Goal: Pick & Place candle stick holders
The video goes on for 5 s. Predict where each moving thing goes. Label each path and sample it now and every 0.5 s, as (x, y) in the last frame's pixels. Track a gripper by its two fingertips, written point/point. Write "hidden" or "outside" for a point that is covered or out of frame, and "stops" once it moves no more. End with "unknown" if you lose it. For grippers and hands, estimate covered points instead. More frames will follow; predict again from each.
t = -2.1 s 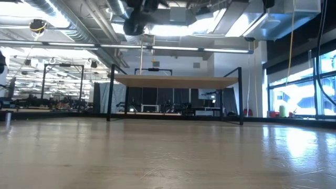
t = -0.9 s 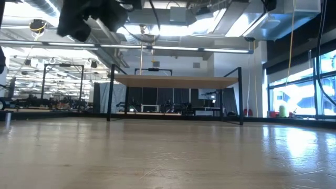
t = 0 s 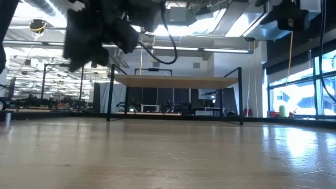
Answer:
robot's left gripper: (70, 71)/(65, 59) (116, 82)/(112, 73) (130, 79)/(126, 69) (130, 80)/(127, 71) (127, 80)/(124, 71) (123, 81)/(118, 72) (123, 81)/(119, 72) (124, 81)/(120, 72) (128, 81)/(125, 72) stops
robot's right gripper: (256, 8)/(260, 25) (324, 47)/outside outside outside outside outside outside outside outside outside outside

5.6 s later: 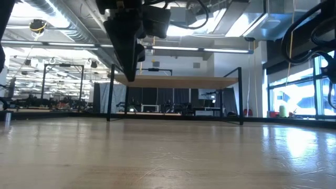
red patterned candle holder: hidden hidden hidden (307, 95) (238, 67) (205, 60) (191, 64) (192, 71) (191, 71) stops
robot's left gripper: (130, 80)/(128, 71) (131, 80)/(128, 71) (131, 81)/(129, 72) (131, 73)/(133, 68) (129, 49)/(134, 41) (128, 51)/(136, 43) stops
robot's right gripper: outside outside outside (304, 98)/(329, 107) (223, 67)/(240, 76) (195, 62)/(206, 68) (188, 73)/(197, 77) (188, 75)/(197, 77) (188, 74)/(197, 76) (185, 71)/(194, 76) (181, 72)/(190, 75)

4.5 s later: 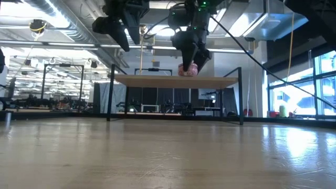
robot's left gripper: (127, 51)/(136, 45) (127, 50)/(136, 44) (125, 51)/(134, 44) (123, 51)/(132, 45) (122, 51)/(127, 44) (128, 50)/(131, 44) (128, 49)/(131, 43) stops
robot's right gripper: (185, 71)/(194, 76) (181, 72)/(190, 75) (179, 73)/(188, 72) (171, 49)/(181, 52) outside outside outside outside outside outside outside

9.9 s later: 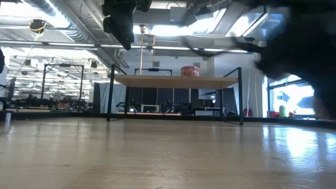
dark purple patterned candle holder: (328, 108) (224, 51) (222, 57) (220, 69) (217, 70) (216, 69) (216, 69) (216, 69) (215, 69) stops
robot's left gripper: (128, 50)/(131, 43) (120, 50)/(122, 44) stops
robot's right gripper: (331, 124)/outside (213, 57)/(228, 59) (212, 61)/(227, 64) (211, 74)/(226, 76) (208, 74)/(223, 76) (207, 73)/(222, 76) (208, 73)/(224, 76) (207, 72)/(222, 76) (206, 72)/(221, 76) (203, 72)/(222, 77) (196, 66)/(214, 72)

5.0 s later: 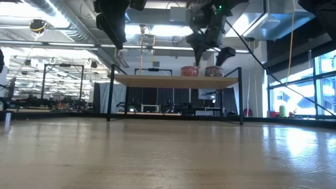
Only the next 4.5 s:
robot's left gripper: (120, 49)/(122, 43) (120, 49)/(122, 43) (115, 50)/(116, 45) (114, 50)/(115, 45) (112, 50)/(116, 44) (80, 45)/(90, 39) (3, 26)/(8, 20) outside outside outside
robot's right gripper: (196, 66)/(214, 72) (177, 26)/(191, 41) outside outside outside outside outside outside outside outside

